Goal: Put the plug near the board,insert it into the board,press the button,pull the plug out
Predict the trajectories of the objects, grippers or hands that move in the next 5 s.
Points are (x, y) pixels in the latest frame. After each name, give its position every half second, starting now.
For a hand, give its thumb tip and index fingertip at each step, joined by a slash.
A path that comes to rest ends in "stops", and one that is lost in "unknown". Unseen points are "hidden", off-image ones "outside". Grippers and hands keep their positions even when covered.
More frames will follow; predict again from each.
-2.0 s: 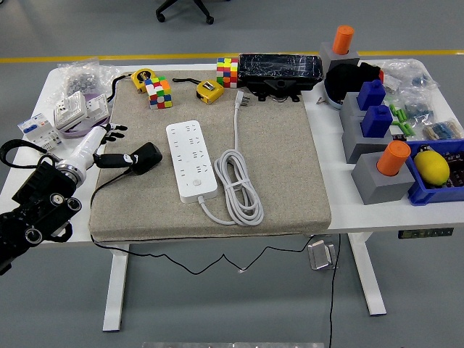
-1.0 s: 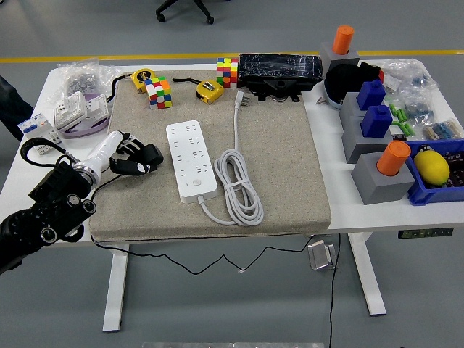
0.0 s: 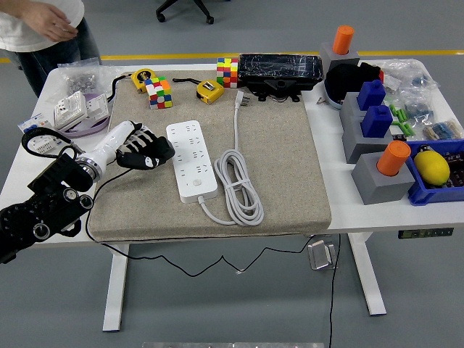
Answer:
black power adapter plug: (157, 152) (165, 154) (165, 155) (163, 157) (164, 157) (164, 160) (164, 160) (164, 159) (164, 156) (167, 155) (170, 155)
white and black robot hand: (159, 161)/(157, 143) (165, 164)/(165, 146) (166, 165)/(166, 146) (163, 166)/(163, 146) (164, 166)/(166, 145) (164, 162)/(163, 125) (166, 150)/(154, 117) (172, 170)/(169, 153) (183, 162)/(173, 146) (195, 158)/(186, 143) (205, 159)/(198, 143)
human hand on the left: (70, 22)/(77, 32) (128, 29)/(133, 41) (132, 44)/(131, 58) (161, 64)/(160, 78) (194, 101)/(193, 123) (199, 110)/(199, 132) stops

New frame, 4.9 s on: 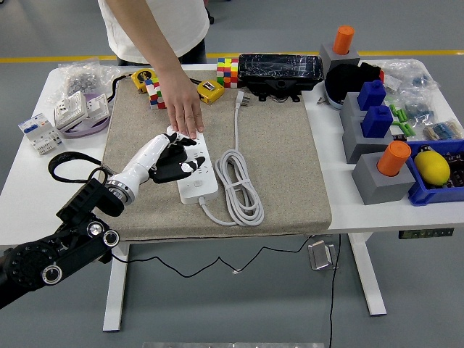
white and black robot hand: (204, 158)/(196, 143) (211, 161)/(204, 144) (208, 154)/(201, 139) (211, 175)/(210, 159) (204, 193)/(210, 174) (195, 198)/(203, 181) (190, 197)/(199, 182) (191, 197)/(200, 181) (198, 179)/(205, 165) (202, 179)/(202, 167) (204, 183)/(202, 172)

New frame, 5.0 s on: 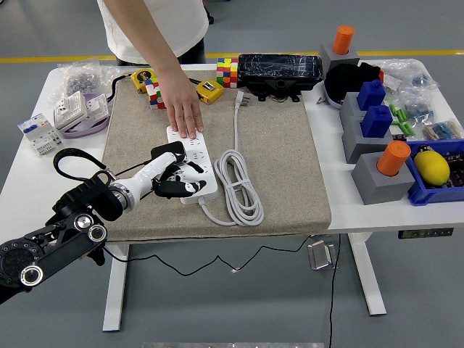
white and black robot hand: (204, 183)/(202, 172) (204, 192)/(202, 178) (202, 198)/(200, 182) (198, 199)/(196, 183) (202, 196)/(200, 180) (203, 174)/(200, 160) (196, 150)/(193, 136) (186, 145)/(181, 128) (186, 158)/(176, 135) (181, 162)/(171, 140) (180, 163)/(170, 142)

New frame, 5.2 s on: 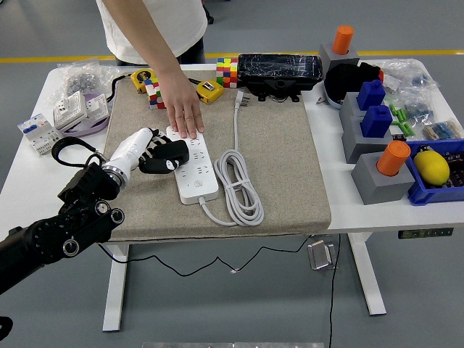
black power adapter plug: (171, 154) (163, 148) (147, 150) (142, 158) (140, 162) stops
white and black robot hand: (180, 162)/(170, 142) (172, 158)/(162, 137) (156, 159)/(146, 139) (152, 166)/(142, 142) (145, 153)/(132, 126) (122, 122)/(107, 105) (87, 100)/(77, 94) (80, 109)/(73, 106) (80, 107)/(76, 106) (81, 105)/(77, 104) (83, 104)/(79, 103)
human hand on the left: (197, 111)/(202, 132) (196, 111)/(202, 132) (196, 111)/(202, 132) (196, 111)/(202, 132) (196, 111)/(202, 132) (197, 111)/(202, 132) (197, 111)/(202, 132) (197, 111)/(202, 132) (193, 97)/(195, 118) (134, 35)/(131, 48) (61, 10)/(58, 15)
human hand on the right: outside outside outside outside outside outside outside outside outside (211, 15)/(215, 20) (215, 32)/(220, 39)

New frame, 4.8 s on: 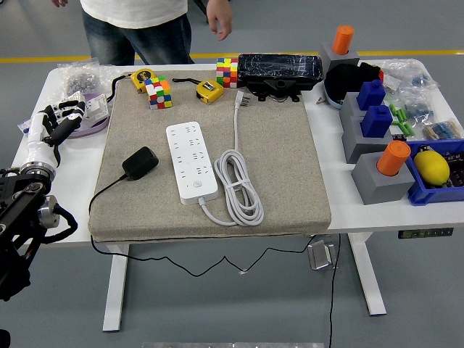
white and black robot hand: (82, 104)/(78, 103) (84, 104)/(80, 103) (82, 101)/(78, 99) (79, 99)/(75, 97) (76, 95)/(73, 94) (73, 93)/(70, 92) (73, 94)/(70, 93) (75, 94)/(72, 93) (77, 93)/(74, 92) stops
human hand on the left: (66, 2)/(63, 6) (54, 23)/(49, 29) outside outside outside outside outside outside outside outside outside

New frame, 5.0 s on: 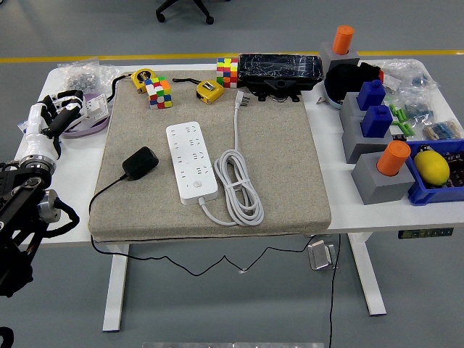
white and black robot hand: (80, 93)/(77, 92) (80, 91)/(77, 91) (81, 91)/(79, 90) (82, 93)/(79, 93) (83, 93)/(80, 92) (84, 89)/(81, 89) (87, 85)/(84, 83) (87, 80)/(84, 78) (88, 75)/(86, 73) (90, 72)/(88, 70) (91, 72)/(89, 70)

